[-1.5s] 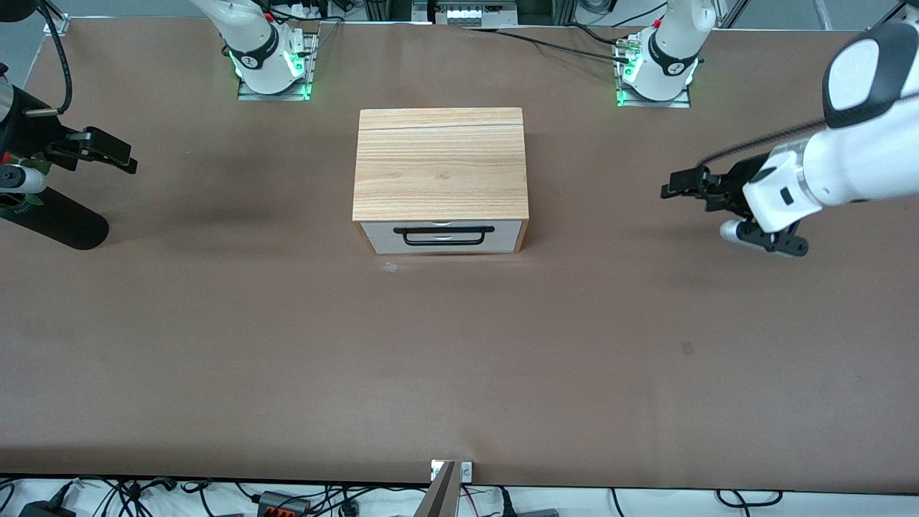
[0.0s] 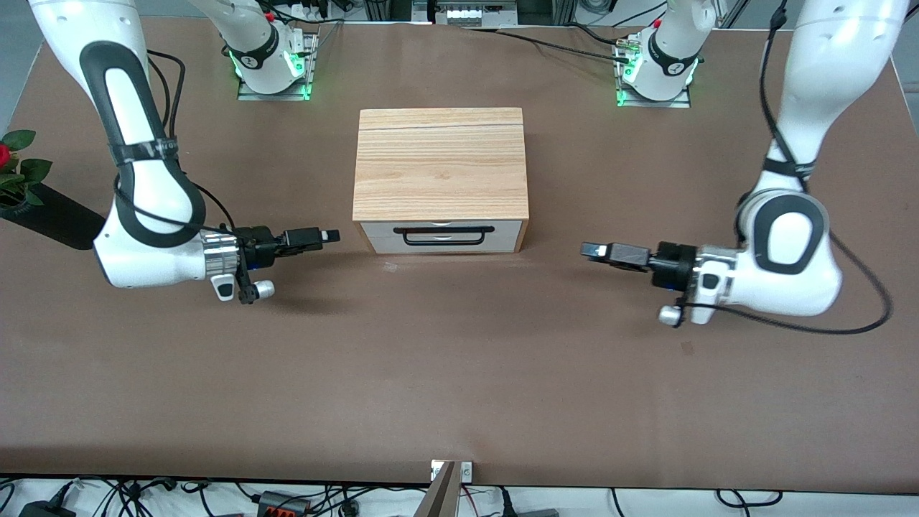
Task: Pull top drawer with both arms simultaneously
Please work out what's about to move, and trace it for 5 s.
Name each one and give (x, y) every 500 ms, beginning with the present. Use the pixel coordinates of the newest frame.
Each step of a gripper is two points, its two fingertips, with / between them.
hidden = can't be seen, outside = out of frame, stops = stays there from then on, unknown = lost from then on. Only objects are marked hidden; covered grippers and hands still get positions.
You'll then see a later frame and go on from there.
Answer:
wooden drawer with white front and black handle: (441, 178) (441, 178) (441, 178) (441, 178) (441, 178) (441, 178) (441, 178) (441, 179) (441, 192) (441, 211) (441, 217)
robot's left gripper: (581, 248)/(587, 255) (506, 248)/(514, 257) (498, 251)/(501, 264) (480, 236)/(479, 248) (474, 231)/(473, 238) (473, 233)/(472, 237) (472, 235)/(472, 237) (472, 237)/(472, 239) (473, 249)/(472, 252) (472, 274)/(472, 277) (472, 280)/(472, 282)
robot's right gripper: (321, 244)/(338, 235) (367, 260)/(367, 251) (396, 248)/(392, 236) (410, 239)/(408, 228) (412, 240)/(411, 235) (412, 240)/(411, 237) (412, 240)/(411, 237) (411, 241)/(411, 238) (411, 254)/(411, 250) (410, 278)/(409, 275) (409, 284)/(409, 280)

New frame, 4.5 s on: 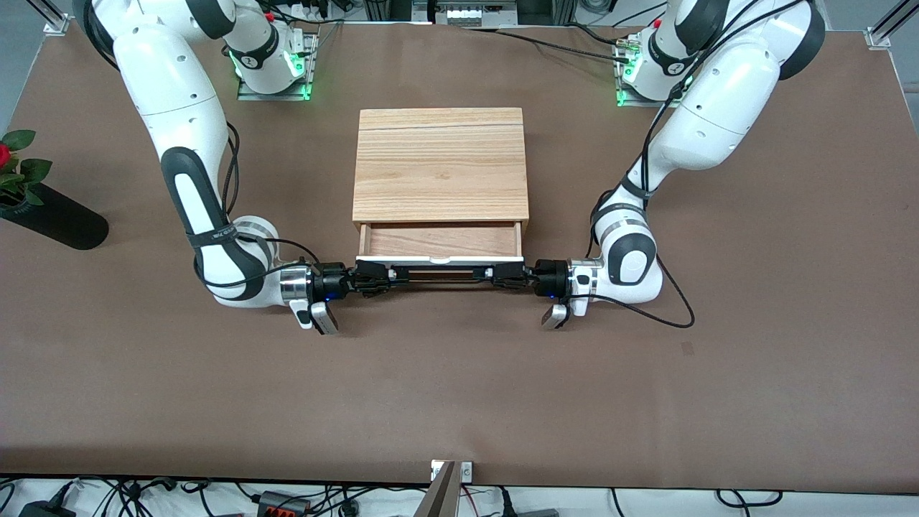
robot's left gripper: (472, 275)/(472, 277) (472, 280)/(471, 282) (484, 296)/(484, 306) (516, 315)/(519, 334) (557, 309)/(572, 331) (642, 289)/(678, 315) (712, 256)/(765, 268) (745, 234)/(806, 234) (729, 228)/(786, 228) (720, 191)/(777, 191) (720, 189)/(776, 188)
robot's right gripper: (410, 279)/(409, 275) (409, 284)/(409, 280) (392, 303)/(390, 286) (360, 305)/(364, 285) (279, 291)/(304, 271) (173, 235)/(218, 225) (82, 185)/(138, 179) (56, 192)/(110, 192) (50, 159)/(105, 159) (56, 154)/(109, 158) (58, 154)/(113, 158)

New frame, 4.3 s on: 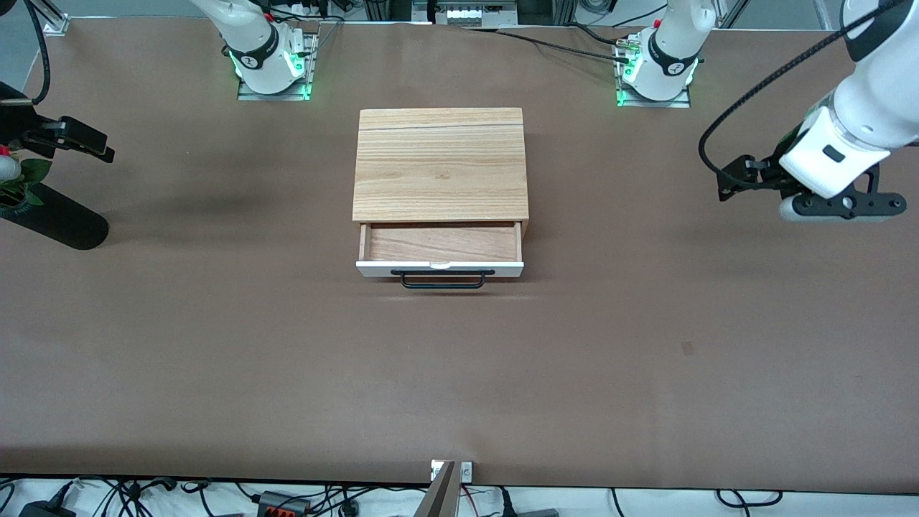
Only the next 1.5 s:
robot's left gripper: (722, 196)/(778, 196) (720, 190)/(776, 189) (716, 188)/(771, 188) (701, 181)/(757, 182)

